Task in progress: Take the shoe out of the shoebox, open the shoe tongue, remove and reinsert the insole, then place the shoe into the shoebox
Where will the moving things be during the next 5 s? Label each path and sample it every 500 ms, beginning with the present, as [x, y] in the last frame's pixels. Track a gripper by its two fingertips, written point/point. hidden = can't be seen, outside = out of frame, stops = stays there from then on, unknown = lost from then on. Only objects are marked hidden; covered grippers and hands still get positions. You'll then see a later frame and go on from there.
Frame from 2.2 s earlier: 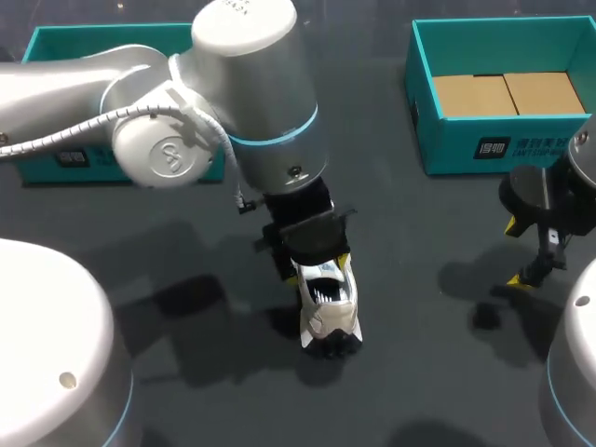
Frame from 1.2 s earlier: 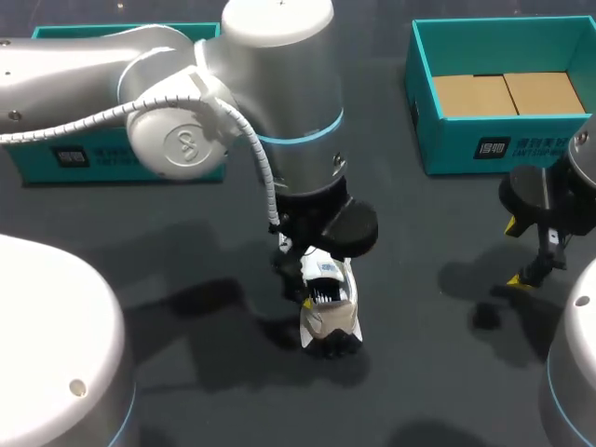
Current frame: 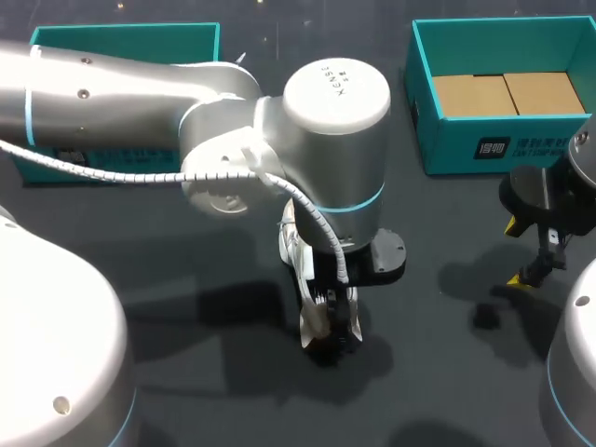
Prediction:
beige sneaker: [319, 277] [319, 277] [319, 277] [316, 264] [307, 232] [301, 202] [297, 169] [258, 106] [214, 71] [157, 35] [128, 18]
robot's left gripper: [336, 294]/[341, 337] [336, 312]/[342, 346] [332, 321]/[337, 351] [336, 332]/[339, 349] [334, 325]/[336, 334] [314, 263]/[315, 272] [313, 243]/[314, 252] [264, 165]/[265, 173] [211, 125]/[212, 133] [160, 93]/[159, 100] [104, 45]/[104, 51]

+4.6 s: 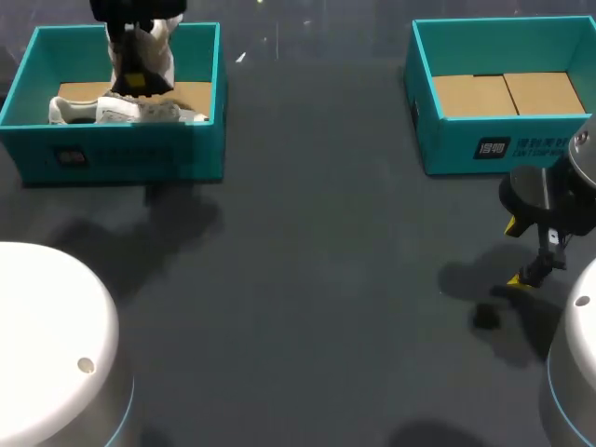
beige sneaker: [145, 28] [124, 15] [95, 6] [73, 3] [85, 3] [99, 6] [106, 15] [110, 30] [113, 49] [119, 61] [126, 64]
robot's left gripper: [143, 82]/[143, 88] [104, 43]/[104, 49] [76, 33]/[75, 39] [49, 21]/[46, 26] [45, 24]/[38, 29] [37, 26]/[29, 29] [34, 27]/[24, 28] [36, 35]/[27, 36] [41, 59]/[32, 59] [51, 67]/[42, 66] [62, 68]/[53, 67]

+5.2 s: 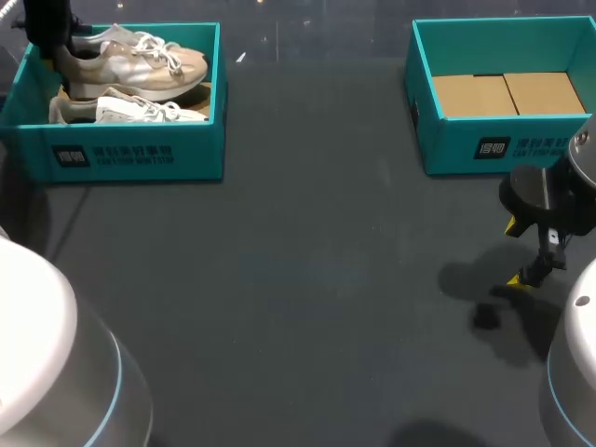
beige sneaker: [128, 66] [132, 74] [135, 81] stops
robot's left gripper: [63, 69]/[55, 69] [67, 78]/[59, 78] [72, 86]/[64, 86] [78, 85]/[62, 85] [92, 72]/[54, 72] [87, 57]/[43, 58] [79, 60]/[33, 60] [79, 84]/[32, 82] [76, 105]/[30, 102] [81, 122]/[39, 119] [73, 129]/[39, 127]

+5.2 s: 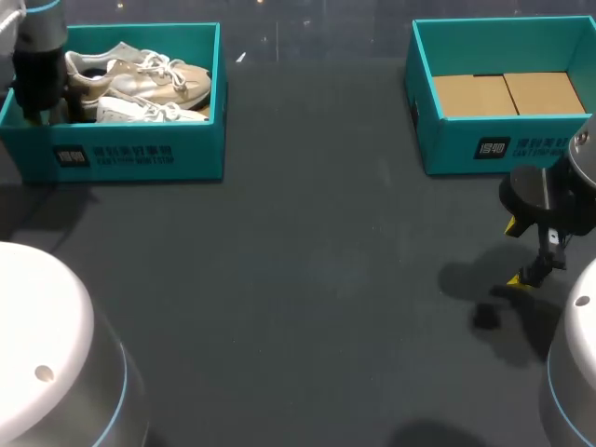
white sneaker with black logo: [127, 122] [127, 120] [121, 112] [113, 96] [107, 70] [112, 52] [142, 70] [188, 117] [231, 165] [275, 213] [302, 244]
robot's left gripper: [73, 132]/[42, 129] [63, 135]/[50, 134] [56, 133]/[48, 132] [39, 108]/[31, 108] [30, 85]/[22, 86] [24, 59]/[14, 59] [54, 76]/[44, 75] [97, 131]/[87, 130] [113, 152]/[103, 151] [164, 202]/[154, 200] [202, 226]/[192, 224]

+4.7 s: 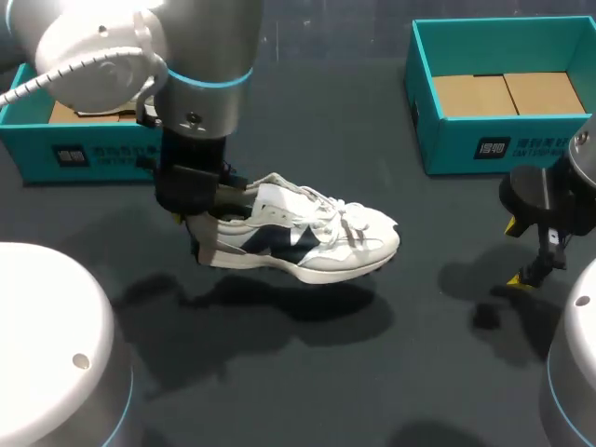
white sneaker with black logo: [292, 232] [309, 251] [328, 266] [348, 279] [353, 282] [358, 285] stops
robot's left gripper: [188, 221]/[178, 219] [205, 229]/[195, 226] [240, 259]/[231, 257] [259, 267]/[251, 265] [267, 273]/[258, 271] [271, 274]/[262, 273] [285, 277]/[258, 273] [301, 261]/[246, 260] [252, 234]/[196, 249] [231, 227]/[182, 256] [220, 222]/[181, 263]

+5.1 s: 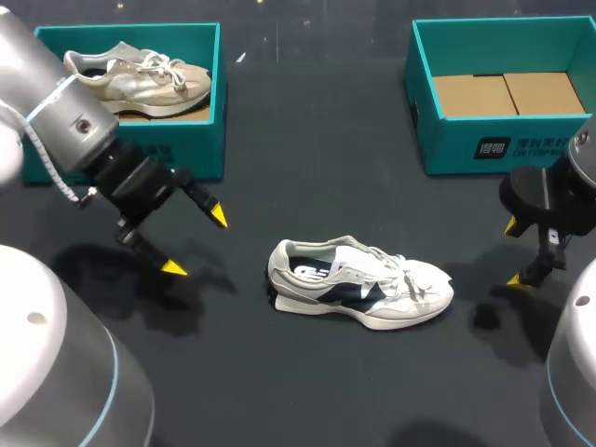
robot's left gripper: [220, 229]/[184, 271] [223, 248]/[199, 295] [213, 254]/[200, 299] [210, 262]/[198, 304] [213, 262]/[202, 302] [224, 263]/[213, 303] [239, 262]/[230, 304] [252, 257]/[245, 298] [268, 253]/[260, 293] [283, 255]/[273, 295] [296, 258]/[286, 297]

